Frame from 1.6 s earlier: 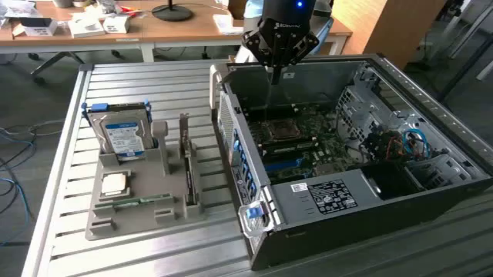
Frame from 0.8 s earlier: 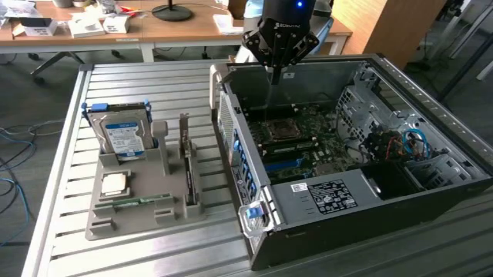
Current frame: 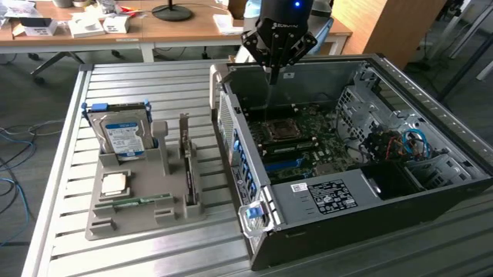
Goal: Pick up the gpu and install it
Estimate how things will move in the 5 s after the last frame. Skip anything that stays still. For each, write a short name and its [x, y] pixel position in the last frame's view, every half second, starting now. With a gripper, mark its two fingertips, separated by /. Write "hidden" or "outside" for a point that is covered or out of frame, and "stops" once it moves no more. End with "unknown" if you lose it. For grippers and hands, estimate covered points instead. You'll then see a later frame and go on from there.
gripper: [271, 81]/[271, 81] [266, 82]/[266, 82] [260, 82]/[260, 82] [253, 83]/[253, 83] [245, 84]/[245, 84] [238, 85]/[237, 85] [230, 85]/[230, 85] [223, 86]/[223, 86] [216, 87]/[215, 87] [208, 88]/[208, 88] [201, 88]/[201, 88]

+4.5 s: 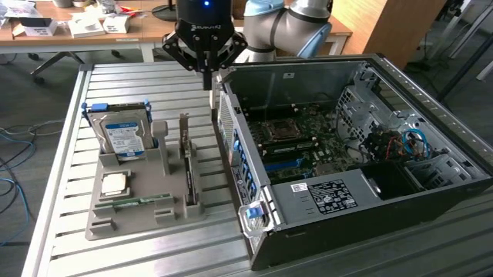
gripper: [208, 88]/[208, 88] [201, 88]/[201, 88] [194, 89]/[194, 89] [188, 90]/[188, 90] [185, 90]/[185, 90] [185, 90]/[185, 90] [185, 92]/[185, 92] [186, 97]/[186, 97] [186, 100]/[186, 100] [186, 104]/[185, 104] [185, 106]/[184, 106]

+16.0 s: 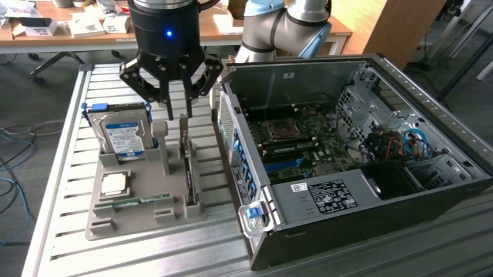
gripper: [189, 115]/[172, 118] [190, 119]/[173, 122] [190, 124]/[174, 126] [191, 126]/[174, 129] [191, 127]/[174, 130] [192, 132]/[175, 134] [192, 136]/[176, 138] [193, 139]/[177, 142] [194, 142]/[178, 144] stops

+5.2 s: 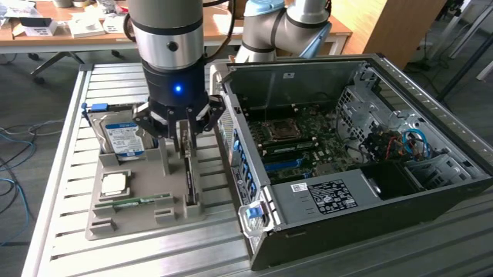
gripper: [194, 146]/[179, 149] [194, 150]/[180, 152] [194, 150]/[180, 153] [195, 150]/[179, 153] [197, 152]/[178, 155] [197, 155]/[178, 159] [197, 158]/[179, 161] [197, 159]/[179, 162] [197, 160]/[179, 163] stops

